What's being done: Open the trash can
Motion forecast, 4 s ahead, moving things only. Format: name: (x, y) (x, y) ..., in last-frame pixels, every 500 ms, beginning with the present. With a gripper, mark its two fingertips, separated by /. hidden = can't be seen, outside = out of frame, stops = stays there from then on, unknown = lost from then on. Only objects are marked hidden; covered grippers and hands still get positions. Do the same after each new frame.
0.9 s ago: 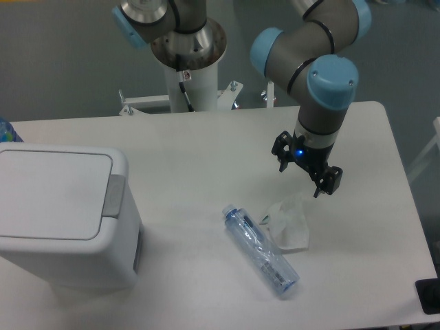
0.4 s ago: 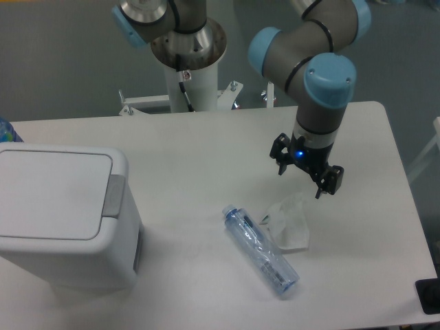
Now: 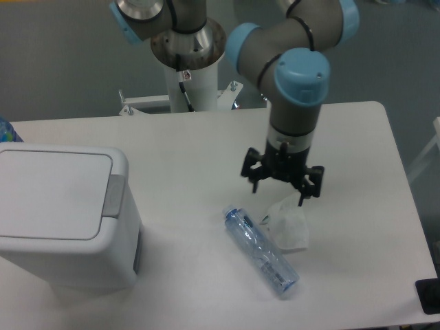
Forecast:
white trash can lid: (52, 195) (52, 195) (52, 195) (52, 195) (52, 195) (22, 180) (4, 172) stops
gripper: (301, 201)/(259, 190) (244, 213)/(196, 209) (192, 204)/(140, 198) (175, 205)/(123, 198) (172, 207)/(120, 200) (172, 209)/(121, 202) (174, 207)/(121, 201) (276, 210)/(227, 212) (328, 206)/(282, 197)

